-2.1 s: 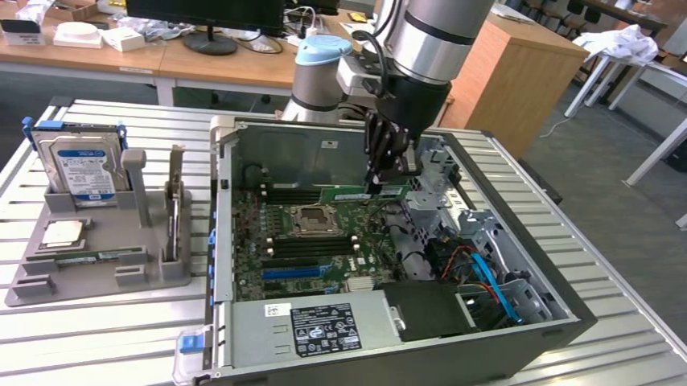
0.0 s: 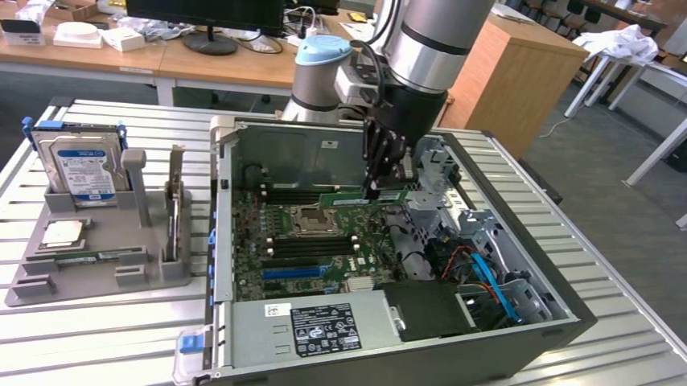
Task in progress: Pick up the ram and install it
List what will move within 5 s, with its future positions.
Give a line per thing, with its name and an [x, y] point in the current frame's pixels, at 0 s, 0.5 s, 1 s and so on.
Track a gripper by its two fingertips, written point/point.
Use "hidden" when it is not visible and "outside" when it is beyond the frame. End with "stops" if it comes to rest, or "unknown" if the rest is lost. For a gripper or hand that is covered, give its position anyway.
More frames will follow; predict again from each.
green RAM stick: [363, 199] [362, 200] [362, 201] [362, 202] [361, 206] [360, 210] stops
gripper: [368, 197]/[368, 198] [367, 198]/[368, 199] [367, 199]/[367, 200] [366, 200]/[367, 201] [366, 202]/[366, 203] [364, 208]/[364, 209] stops

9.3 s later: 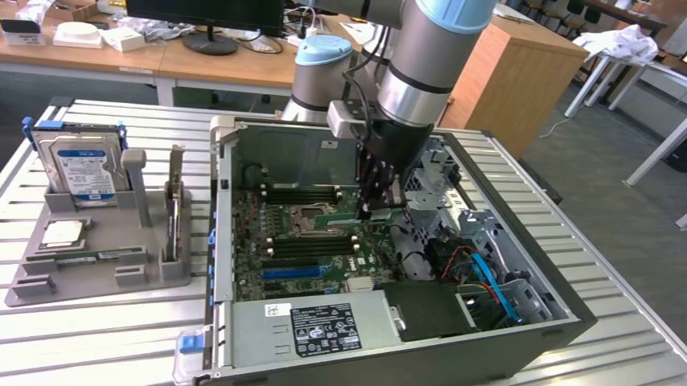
green RAM stick: [356, 220] [356, 220] [356, 221] [356, 221] [356, 222] [356, 223] [355, 224] [354, 225] [352, 226] [347, 229] [344, 230]
gripper: [360, 217]/[361, 219] [360, 218]/[361, 219] [360, 219]/[360, 220] [360, 219]/[360, 220] [359, 220]/[360, 221] [359, 220]/[360, 221] [358, 221]/[359, 222] [357, 223]/[357, 224] [356, 224]/[356, 225] [351, 226]/[351, 227] [347, 228]/[348, 229]

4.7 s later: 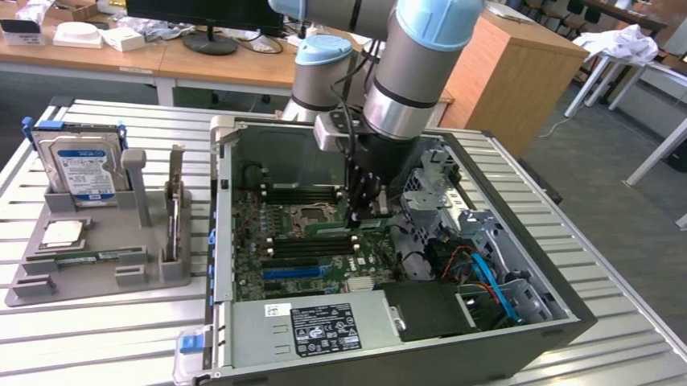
green RAM stick: [346, 229] [342, 231] [340, 232] [337, 233] [333, 233] [330, 235] [327, 236] [323, 237] [321, 239] stops
gripper: [349, 226]/[349, 228] [346, 229]/[347, 230] [345, 230]/[345, 232] [343, 230]/[344, 231] [339, 231]/[339, 232] [335, 231]/[335, 233] [332, 231]/[332, 232] [328, 233]/[328, 234] [325, 236]/[325, 238] stops

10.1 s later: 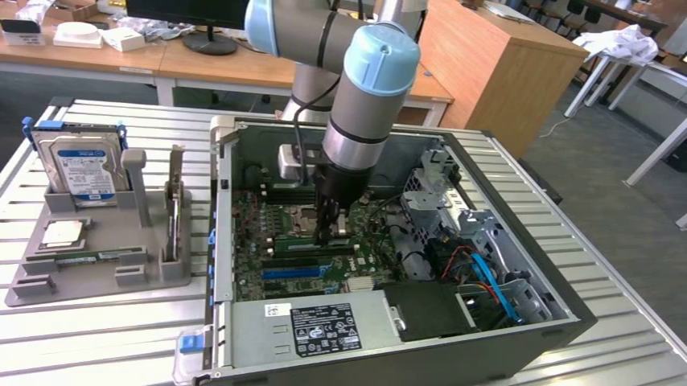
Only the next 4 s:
gripper: [318, 244]/[319, 245] [318, 244]/[318, 245] [318, 244]/[318, 245] [318, 242]/[319, 247] [319, 238]/[320, 242] [322, 239]/[322, 240] [334, 239]/[334, 239] [347, 239]/[347, 239] [359, 238]/[359, 239]

